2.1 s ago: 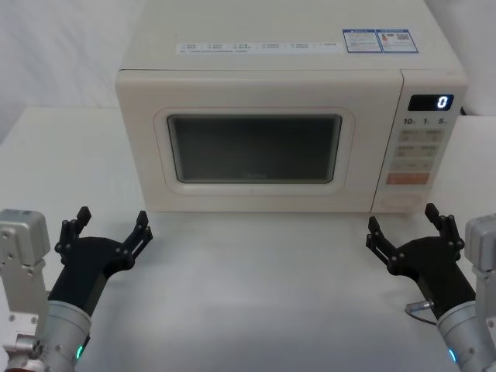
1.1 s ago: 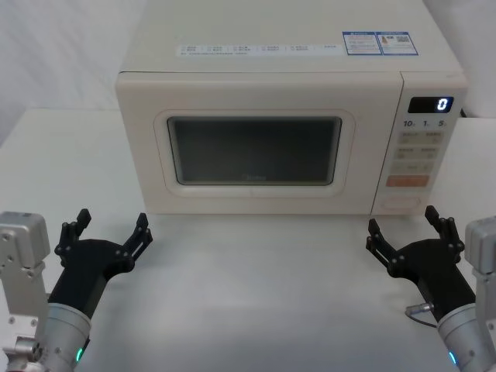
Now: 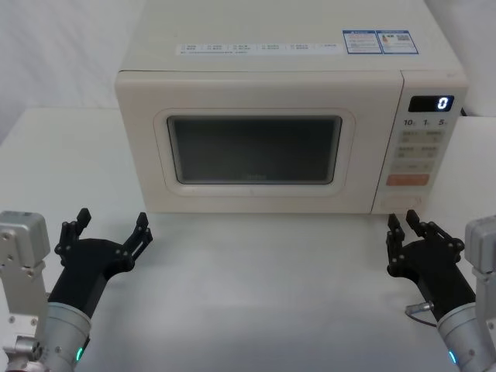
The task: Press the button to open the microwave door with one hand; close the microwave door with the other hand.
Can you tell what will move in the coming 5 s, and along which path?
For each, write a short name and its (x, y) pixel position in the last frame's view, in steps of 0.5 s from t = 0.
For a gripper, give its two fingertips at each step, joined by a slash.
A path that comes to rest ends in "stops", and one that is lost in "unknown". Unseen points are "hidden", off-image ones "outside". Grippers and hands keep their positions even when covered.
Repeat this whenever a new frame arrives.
robot's right gripper: (397, 211)/(409, 208) (404, 212)/(405, 211) (410, 198)/(411, 198) (425, 189)/(427, 188) (420, 190)/(421, 189) (405, 201)/(407, 200) (396, 205)/(397, 205) (394, 205)/(395, 205) (403, 199)/(405, 199) (404, 199)/(405, 199) (402, 195)/(403, 195)

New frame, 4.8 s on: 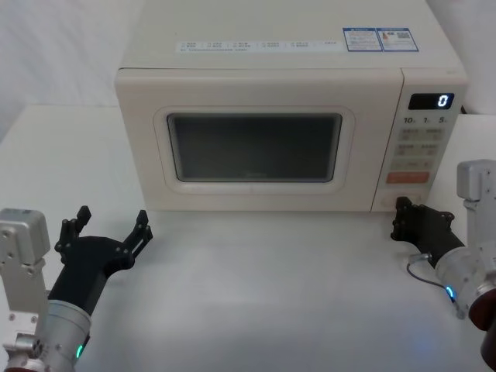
cream microwave door with window: (259, 141) (259, 141) (245, 175) (231, 209) (164, 221) (152, 223) stops
robot's right gripper: (402, 196)/(403, 196) (402, 193)/(403, 193) (400, 187)/(401, 187) (399, 185)/(400, 185) (408, 192)/(409, 192) (421, 201)/(423, 201) (456, 191)/(457, 191) outside outside (491, 152)/outside (480, 153)/outside

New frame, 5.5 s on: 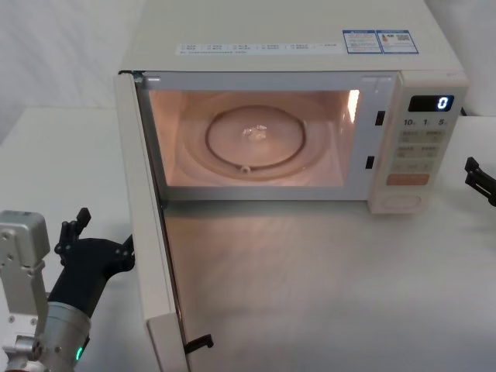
cream microwave door with window: (152, 223) (152, 223) (152, 223) (152, 223) (152, 223) (152, 223) (152, 223) (156, 224) (185, 220) (232, 204) (251, 185)
robot's left gripper: (88, 211)/(140, 214) (88, 211)/(140, 214) (93, 211)/(136, 213) (105, 212)/(122, 213) (112, 215)/(113, 215) (115, 215)/(116, 215) (91, 212)/(93, 213) (108, 202)/(110, 203) (168, 178)/(169, 179) (255, 166)/(256, 167) (302, 163)/(303, 164)

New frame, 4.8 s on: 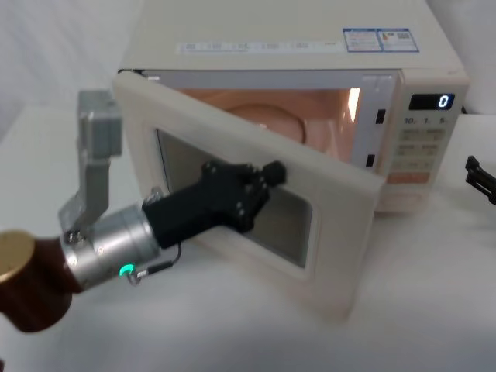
cream microwave door with window: (248, 191) (255, 177) (261, 165) (262, 157) (261, 149) (259, 144) stops
robot's left gripper: (290, 166)/(291, 167) (303, 154)/(304, 155) (318, 136)/(319, 137) (329, 118)/(330, 119) (330, 106)/(331, 107) (326, 98)/(327, 99) (324, 98)/(325, 98) (321, 96)/(322, 97) (329, 107)/(331, 108) (265, 139)/(267, 140) (182, 145)/(184, 146)

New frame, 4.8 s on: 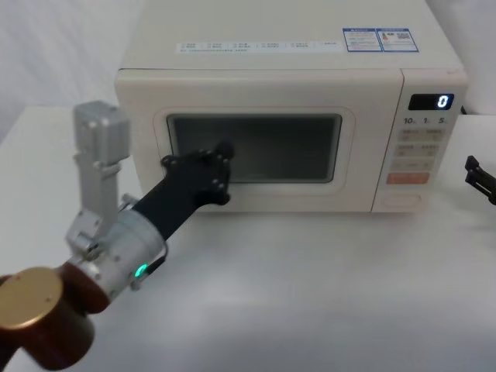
robot's left gripper: (216, 145)/(217, 146) (123, 151)/(125, 151) (69, 171)/(71, 171) (64, 185)/(65, 185) (71, 197)/(73, 197) (71, 197)/(73, 197) (63, 194)/(84, 194) (50, 194)/(97, 194) stops

